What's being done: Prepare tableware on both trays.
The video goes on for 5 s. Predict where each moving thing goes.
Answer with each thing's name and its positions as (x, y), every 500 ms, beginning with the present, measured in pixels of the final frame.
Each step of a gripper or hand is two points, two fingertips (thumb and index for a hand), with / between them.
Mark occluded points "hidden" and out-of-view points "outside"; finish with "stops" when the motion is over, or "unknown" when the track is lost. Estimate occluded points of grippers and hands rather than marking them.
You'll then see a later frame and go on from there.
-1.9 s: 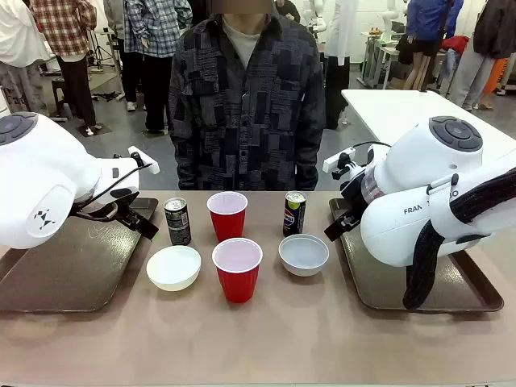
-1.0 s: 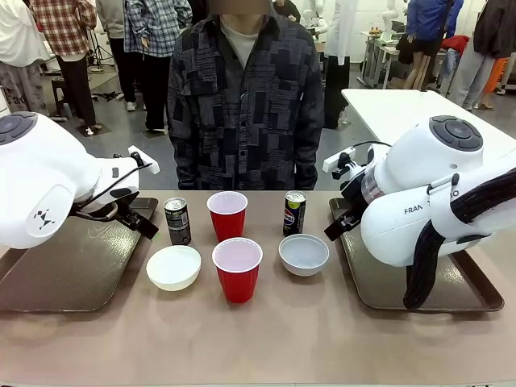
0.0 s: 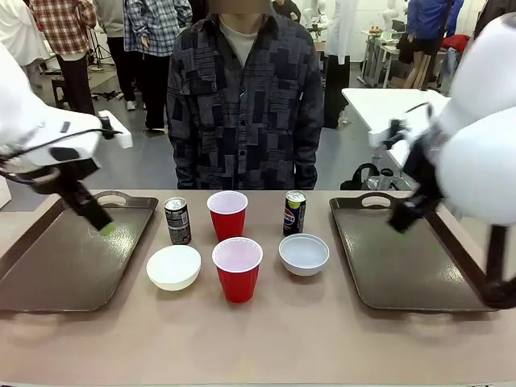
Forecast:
red plastic cup: (227, 216) (227, 216) (227, 216) (227, 216) (227, 216) (227, 216) (227, 216) (227, 216) (228, 209) (233, 174) (242, 116)
hand on the right: outside outside outside outside outside outside (280, 179)/(283, 183) (247, 192)/(256, 195) (218, 204)/(240, 212) (218, 178)/(239, 193) (223, 131)/(243, 143)
robot's left gripper: (103, 233)/(78, 206) (84, 233)/(57, 204) (74, 194)/(58, 190) (14, 167)/(1, 191) outside outside outside (8, 164)/outside (92, 186)/(54, 184) (154, 236)/(119, 224) (166, 260)/(133, 252)
robot's right gripper: (441, 212)/(406, 236) (470, 216)/(432, 242) (503, 218)/(477, 219) outside outside outside stops

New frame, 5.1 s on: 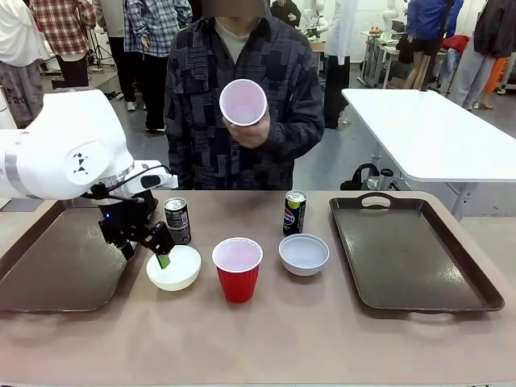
red plastic cup: (244, 103) (318, 127) (356, 162) (393, 198) (401, 205) stops
black soda can: (177, 221) (177, 221) (177, 221) (177, 221) (177, 221) (177, 221) (177, 221) (177, 221) (169, 214) (132, 206) (91, 212)
white bowl: (173, 268) (173, 268) (174, 268) (175, 268) (165, 254) (152, 237) (124, 218) (71, 213) (40, 213) (36, 229) (26, 245)
hand on the left: outside outside outside outside outside outside (186, 186)/(176, 195) (193, 195)/(176, 207) (185, 214)/(162, 229) (147, 207)/(123, 217) (99, 203)/(79, 208)
hand on the right: (224, 120)/(244, 131) (310, 125)/(331, 131) (342, 151)/(362, 152) (373, 178)/(393, 172) outside outside outside outside outside outside outside
robot's left gripper: (166, 266)/(133, 258) (163, 278)/(141, 272) (165, 271)/(158, 269) (160, 265)/(159, 265) (157, 265)/(155, 264) (133, 233)/(132, 232) (115, 215)/(114, 215) (50, 215)/(49, 215) (13, 209)/(12, 209) (22, 236)/(20, 236) outside

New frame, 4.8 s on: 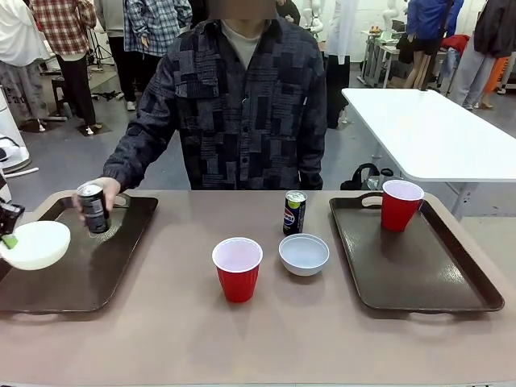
black soda can: (94, 209) (86, 216) (83, 219) stops
black Pepsi can: (294, 214) (294, 214) (294, 214) (294, 214) (294, 214) (294, 214) (294, 214) (294, 214) (294, 214) (294, 214) (267, 176)
white bowl: (34, 245) (14, 244) (24, 244) (63, 251) (82, 258) stops
hand on the left: (109, 210)/(82, 214) (84, 193)/(74, 199) outside outside outside outside outside outside outside outside outside
hand on the right: outside outside outside outside outside outside outside (293, 170)/(291, 177) (286, 191)/(299, 201) (281, 209)/(298, 220) (263, 170)/(261, 188)
robot's left gripper: (9, 244)/(7, 244) outside outside (50, 249)/(49, 249) (76, 262)/(56, 260) (74, 259)/(55, 257) (64, 254)/(32, 249) (55, 250)/(21, 244) (58, 244)/(24, 241) (45, 174)/(29, 195) (20, 163)/(15, 193)
robot's right gripper: outside outside outside outside outside outside outside outside outside (507, 250)/(491, 211) (478, 230)/(439, 209)

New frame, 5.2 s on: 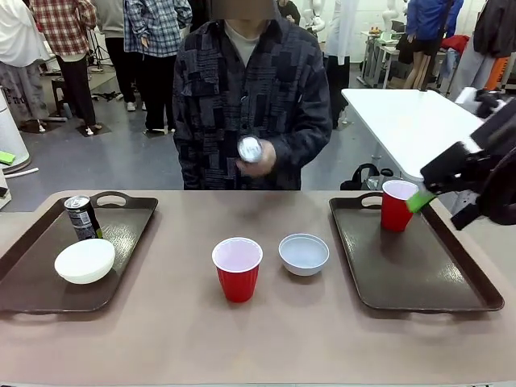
black Pepsi can: (250, 151) (237, 61) (239, 65) (239, 119) (282, 153) (325, 188) (368, 223) (368, 223) (368, 223) hidden hidden
hand on the right: (252, 140)/(237, 163) (252, 59)/(222, 65) (252, 60)/(223, 68) (240, 106)/(227, 113) (277, 142)/(277, 144) (314, 178)/(328, 174) (351, 214)/(378, 205) outside outside outside outside
robot's left gripper: (13, 164)/(8, 195) (17, 168)/(11, 198) (17, 168)/(10, 198) (14, 170)/(4, 198) stops
robot's right gripper: (450, 228)/(408, 211) (401, 238)/(357, 231) (403, 235)/(360, 226) (354, 225)/(312, 231) (347, 228)/(308, 234) (413, 242)/(363, 251) (414, 245)/(365, 253) (384, 238)/(340, 240) (339, 228)/(300, 229) (338, 233)/(299, 235) (335, 245)/(299, 252)

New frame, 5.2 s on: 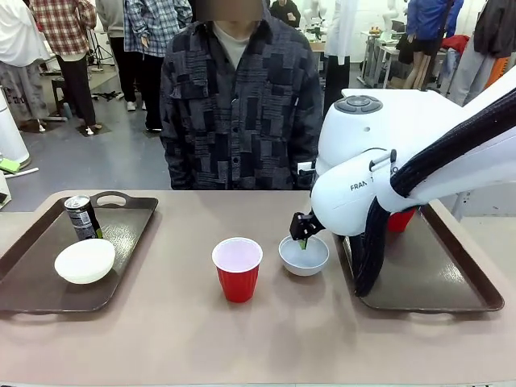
red plastic cup: (237, 268) (237, 268) (237, 268) (237, 268) (237, 263) (203, 246) (160, 227) (118, 207) stops
pale blue-grey bowl: (304, 254) (304, 254) (304, 254) (299, 250) (298, 247) (308, 244) (321, 242) (335, 239) (393, 237) (431, 233) (427, 236)
hand on the left: outside outside (218, 227)/(202, 248) (252, 240)/(212, 272) (253, 240)/(216, 275) (219, 229)/(183, 255) (178, 215)/(142, 230) (138, 202)/(101, 206) (118, 179)/(104, 182) outside outside
robot's right gripper: (339, 241)/(303, 247) (338, 242)/(304, 244) (325, 249)/(315, 249) (321, 247)/(318, 247) (320, 245)/(319, 245) (333, 226)/(331, 226) (360, 234)/(358, 234) (362, 233)/(361, 233) (423, 224)/(421, 225) (452, 222)/(451, 222) (445, 231)/(444, 231)

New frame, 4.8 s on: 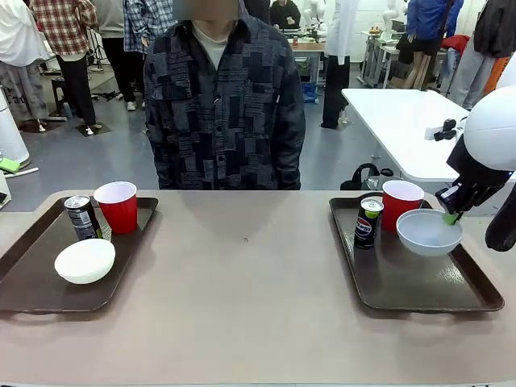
pale blue-grey bowl: (430, 232) (424, 242) (418, 252) (415, 260) stops
robot's right gripper: (450, 222)/(449, 222) (435, 246)/(434, 247) (436, 248)/(427, 251) (451, 242)/(419, 252) (478, 231)/(444, 243) (502, 217)/(463, 229) (501, 219)/(462, 231) (501, 220)/(462, 232) (465, 211)/(444, 194) (477, 174)/(477, 123) (503, 180)/(512, 127)

